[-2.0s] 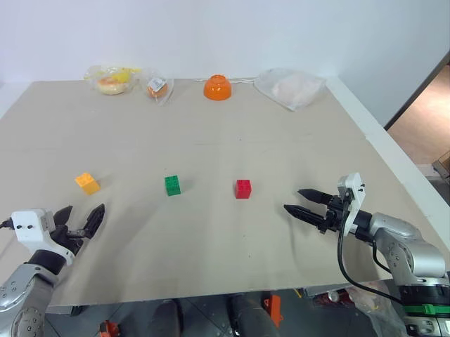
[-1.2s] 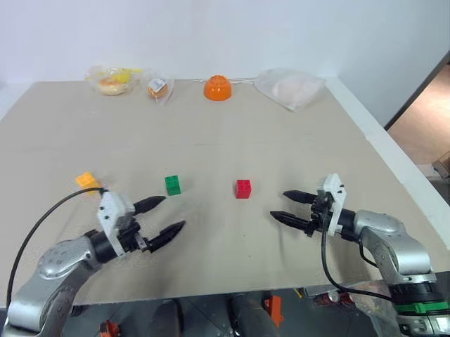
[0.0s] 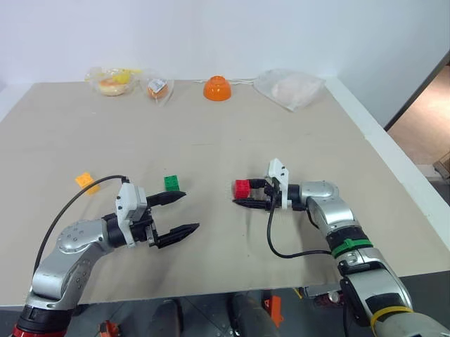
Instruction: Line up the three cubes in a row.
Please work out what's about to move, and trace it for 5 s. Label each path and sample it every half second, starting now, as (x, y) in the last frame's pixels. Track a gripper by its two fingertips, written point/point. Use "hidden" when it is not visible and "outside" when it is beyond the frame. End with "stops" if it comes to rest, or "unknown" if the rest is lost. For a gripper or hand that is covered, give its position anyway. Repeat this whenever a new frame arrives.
red cube: (243, 189) (234, 204) (241, 222) (245, 224) (244, 219) (247, 215) stops
green cube: (172, 185) (172, 185) (172, 185) (172, 185) (172, 185) (172, 185) (172, 185) (172, 185) (175, 183) (179, 180) (192, 199)
left gripper: (186, 194)/(200, 225) (172, 197)/(183, 227) (164, 197)/(174, 226) (160, 199)/(172, 228) (162, 198)/(174, 227) (164, 199)/(177, 227) (154, 198)/(170, 223) (150, 190)/(169, 207) (162, 183)/(176, 197) (174, 178)/(182, 187) (189, 196)/(194, 207)
right gripper: (240, 183)/(233, 201) (235, 199)/(228, 213) (240, 213)/(237, 233) (243, 216)/(240, 234) (243, 210)/(241, 229) (245, 207)/(243, 225) (249, 206)/(249, 230) (257, 160)/(261, 192) (249, 164)/(252, 197) (247, 167)/(247, 199) (251, 170)/(251, 202)

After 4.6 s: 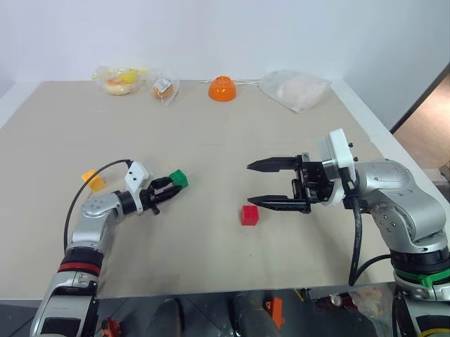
green cube: (179, 180) (195, 204) (209, 222) (210, 212) (204, 207) (202, 212) (202, 213) (207, 213) stops
left gripper: (174, 178)/(182, 187) (193, 200)/(197, 213) (208, 216)/(209, 231) (208, 207)/(210, 220) (202, 203)/(205, 215) (200, 207)/(202, 220) (200, 208)/(202, 221) (205, 208)/(208, 222) (188, 196)/(195, 212) (161, 181)/(176, 198) (135, 166)/(157, 184)
right gripper: (247, 167)/(247, 199) (251, 171)/(252, 203) (259, 177)/(259, 208) (275, 193)/(275, 222) (272, 193)/(272, 222) (269, 192)/(269, 220) (268, 191)/(268, 220) (267, 191)/(267, 219) (265, 188)/(265, 216) (262, 185)/(262, 212) (259, 182)/(259, 209)

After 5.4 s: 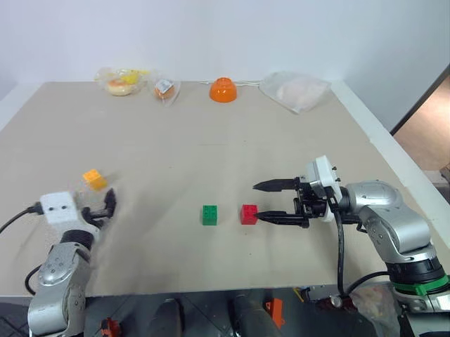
yellow cube: (90, 182) (90, 182) (90, 182) (97, 180) (96, 174) (128, 130) (161, 194) (170, 209) (170, 211) (170, 214) (170, 216)
left gripper: (80, 194)/(112, 188) (82, 182)/(115, 177) (82, 181)/(108, 177) (89, 180)/(107, 178) (89, 176)/(108, 174) (118, 132)/(139, 133) (159, 190)/(166, 204) (169, 204)/(174, 219) (170, 203)/(174, 222) (172, 201)/(175, 226) (174, 200)/(175, 227)
right gripper: (252, 187)/(254, 215) (245, 185)/(245, 213) (240, 172)/(236, 200) (228, 153)/(223, 182) (226, 157)/(221, 185) (232, 167)/(228, 194) (242, 176)/(240, 206) (248, 182)/(247, 213) (249, 181)/(247, 212) (249, 180)/(247, 211) (250, 178)/(247, 209)

